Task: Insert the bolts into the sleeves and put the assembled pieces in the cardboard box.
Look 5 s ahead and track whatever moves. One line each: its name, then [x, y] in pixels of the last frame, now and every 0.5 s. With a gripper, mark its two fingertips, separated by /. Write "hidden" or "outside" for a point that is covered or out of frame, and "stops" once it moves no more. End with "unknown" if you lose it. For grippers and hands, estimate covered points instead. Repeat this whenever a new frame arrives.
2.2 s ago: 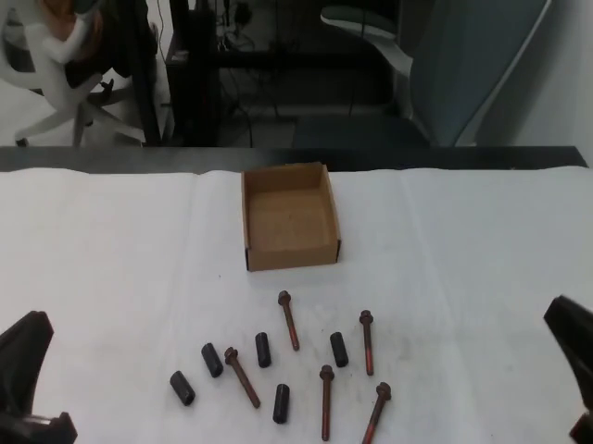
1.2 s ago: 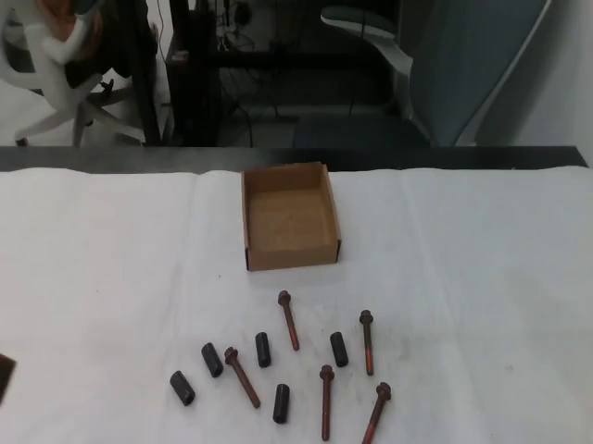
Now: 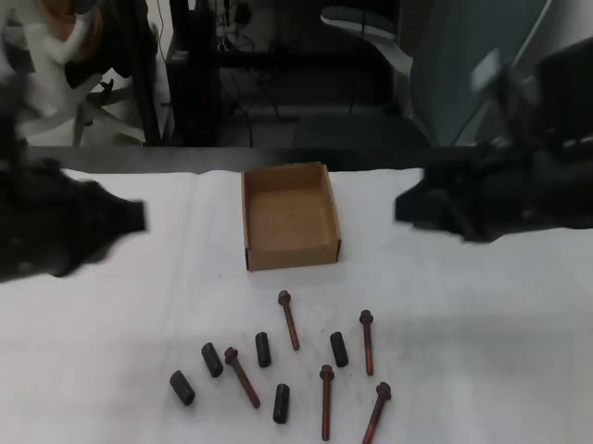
black cylindrical sleeve: [183, 388] [183, 388] [183, 388] [183, 388] [183, 388] [179, 391] [187, 370] [208, 269] [263, 144] [303, 141] [289, 114]
rusty bolt: [368, 341] [368, 341] [368, 341] [368, 341] [368, 341] [370, 341] [376, 333] [367, 251] [354, 63] [325, 7] [303, 22]
left gripper: [97, 191]/[119, 222] [191, 270]/[178, 292] [200, 345]/[145, 381] [203, 364]/[152, 406] [197, 372]/[156, 411] [188, 382]/[173, 399] [197, 364]/[178, 376] [214, 263]/[203, 273] [256, 129]/[273, 143] [293, 121]/[317, 133] [279, 96]/[304, 104]
right gripper: [400, 203]/[409, 214] [365, 282]/[388, 291] [362, 330]/[410, 337] [356, 340]/[403, 346] [350, 328]/[397, 333] [365, 342]/[386, 344] [369, 325]/[382, 327] [360, 240]/[372, 244] [362, 84]/[369, 95] outside outside

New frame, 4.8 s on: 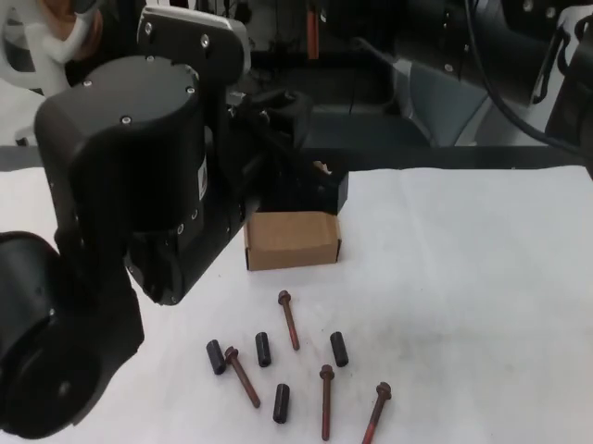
black cylindrical sleeve: [290, 118] [288, 108] [289, 110] [294, 119] [293, 111] [292, 105] hidden hidden hidden hidden [287, 154]
rusty bolt: [312, 11] [289, 39] hidden hidden hidden hidden hidden hidden hidden hidden [286, 163]
left gripper: [280, 100]/[304, 108] [278, 91]/[303, 97] [279, 93]/[304, 100] [283, 102]/[307, 109] [282, 94]/[307, 101] [280, 87]/[305, 94] [275, 84]/[299, 90] [269, 80]/[293, 87] [269, 89]/[287, 97] [280, 118]/[283, 127] [291, 147]/[278, 156]
right gripper: outside [283, 9]/[292, 21] [278, 42]/[288, 55] [285, 19]/[294, 31] [284, 23]/[293, 35] [282, 26]/[291, 40] [273, 29]/[284, 46] [264, 31]/[276, 51] [284, 38]/[296, 60] [349, 53]/[359, 72] [414, 68]/[422, 85]

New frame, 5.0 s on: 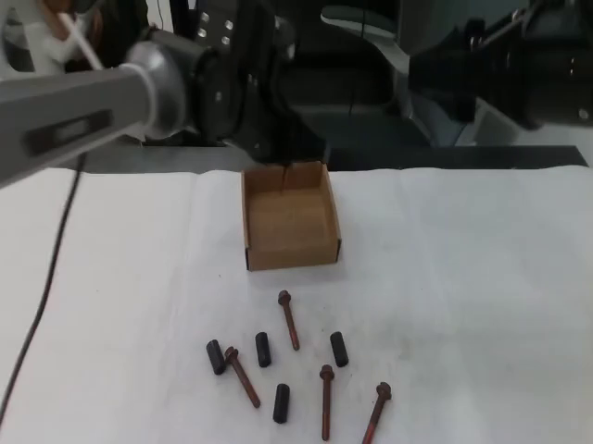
black cylindrical sleeve: [287, 154] [287, 182] [287, 209] [287, 231] stops
rusty bolt: [286, 163] [286, 188] [286, 213] [285, 233] stops
rusty bolt: [242, 376] [242, 376] [242, 376] [242, 376] [242, 376] [241, 376] [237, 372] [232, 335] [235, 255] [238, 176] [249, 118]
black cylindrical sleeve: [339, 349] [339, 349] [339, 349] [339, 349] [339, 349] [339, 349] [339, 349] [339, 327] [340, 271] [340, 216] [331, 204]
left gripper: [291, 147]/[278, 156] [278, 158]/[251, 170] [266, 169]/[224, 183] [256, 204]/[204, 221] [257, 335]/[212, 358] [257, 366]/[225, 387] [242, 361]/[227, 368] [236, 322]/[224, 328] [235, 238]/[233, 245] [233, 154]/[241, 162] [240, 89]/[256, 98]
right gripper: [414, 68]/[422, 85] [400, 134]/[417, 151] [385, 199]/[412, 217] [372, 254]/[406, 272] [366, 268]/[397, 284] [358, 272]/[389, 288] [345, 305]/[374, 319] [336, 319]/[360, 332] [335, 264]/[355, 277] [333, 209]/[350, 221] [326, 194]/[333, 210]

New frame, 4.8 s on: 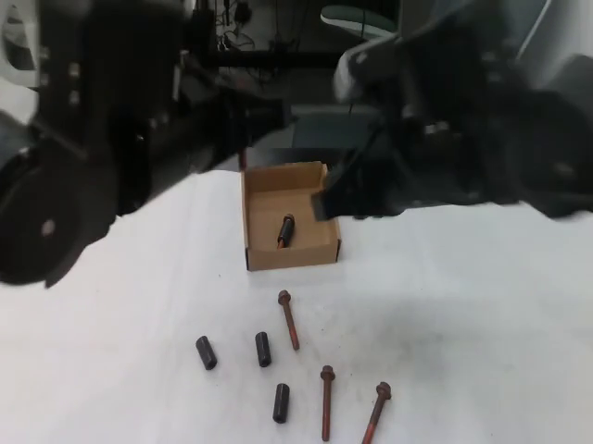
rusty bolt: [240, 128] [262, 105] [252, 160] [251, 137] [252, 132] [252, 133] [253, 139] [262, 159] [273, 218] [294, 198] [317, 156]
black cylindrical sleeve: [340, 183] [317, 235] [299, 248] [279, 227] [277, 214] [277, 210] [276, 216] [274, 219] hidden hidden [317, 153]
left gripper: [232, 104]/[246, 112] [252, 67]/[270, 77] [239, 130]/[261, 141] [233, 107]/[259, 116] [232, 102]/[258, 111] [232, 103]/[258, 112] [232, 108]/[259, 117] [243, 127]/[269, 136] [244, 154]/[294, 178] [226, 198]/[265, 216] [203, 247]/[221, 253]
right gripper: [333, 177]/[347, 188] [315, 219]/[310, 242] [297, 230]/[292, 255] [280, 208]/[269, 234] [279, 195]/[266, 221] [279, 193]/[265, 217] [279, 198]/[264, 222] [279, 199]/[263, 223] [279, 199]/[263, 224] [293, 175]/[290, 192] [311, 145]/[324, 152]

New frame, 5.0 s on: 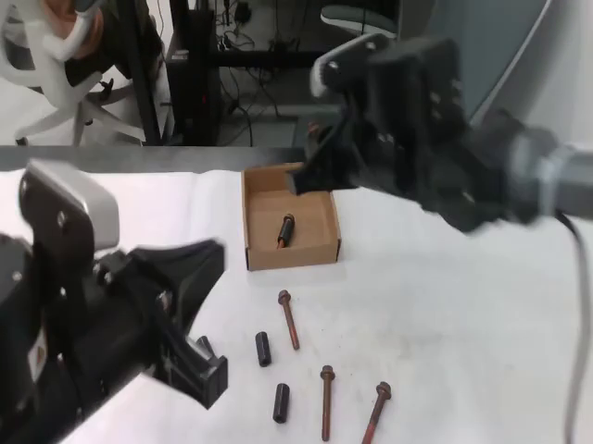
rusty bolt: [317, 156] [307, 202] [309, 228] [309, 228] [309, 228] [309, 228] hidden [309, 228] stops
black cylindrical sleeve: [317, 153] [305, 197] [309, 228] [308, 228] [308, 227] [308, 227] hidden [308, 227] [308, 227] hidden hidden
black cylindrical sleeve: [206, 352] [206, 352] [206, 352] [206, 352] [206, 352] [206, 352] [203, 354] [187, 336] [120, 245] [95, 212] [157, 258]
rusty bolt: [326, 401] [326, 401] [326, 401] [326, 401] [326, 401] [326, 401] [326, 401] [326, 401] [326, 401] [328, 367] [326, 304]
left gripper: [203, 247]/[221, 253] [170, 266]/[184, 275] [168, 264]/[183, 272] [164, 287]/[175, 312] [159, 310]/[167, 352] [205, 341]/[166, 376] [218, 339]/[180, 368] [199, 330]/[178, 343] [130, 238]/[110, 248] [95, 201]/[97, 212] [150, 244]/[168, 257]
right gripper: [311, 145]/[324, 152] [298, 192]/[312, 195] [293, 220]/[324, 210] [301, 264]/[357, 254] [309, 307]/[389, 299] [299, 318]/[380, 315] [298, 330]/[374, 324] [308, 342]/[375, 337] [316, 375]/[354, 378] [320, 354]/[338, 357] [320, 286]/[328, 292]

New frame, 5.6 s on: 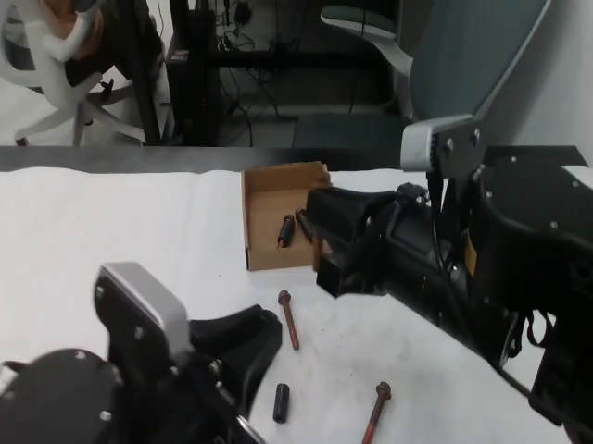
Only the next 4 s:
black cylindrical sleeve: [268, 331] [274, 320] [280, 308] [284, 297] [282, 276] [280, 264] [276, 264] [231, 150] [252, 132]
rusty bolt: [319, 223] [310, 230] [301, 236] [294, 240] [290, 241] [286, 247] [277, 269] [231, 156] [251, 138]
left gripper: [258, 312]/[277, 328] [264, 301]/[284, 317] [271, 290]/[291, 306] [276, 278]/[295, 295] [274, 259]/[294, 278] [272, 247]/[293, 266] [265, 243]/[287, 260] [221, 135]/[241, 146] [254, 123]/[248, 132]
right gripper: [320, 194]/[313, 211] [311, 199]/[302, 216] [302, 204]/[292, 222] [295, 206]/[284, 225] [290, 211]/[279, 229] [286, 209]/[279, 230] [282, 187]/[294, 223] [349, 144]/[380, 209] [362, 169]/[401, 233]

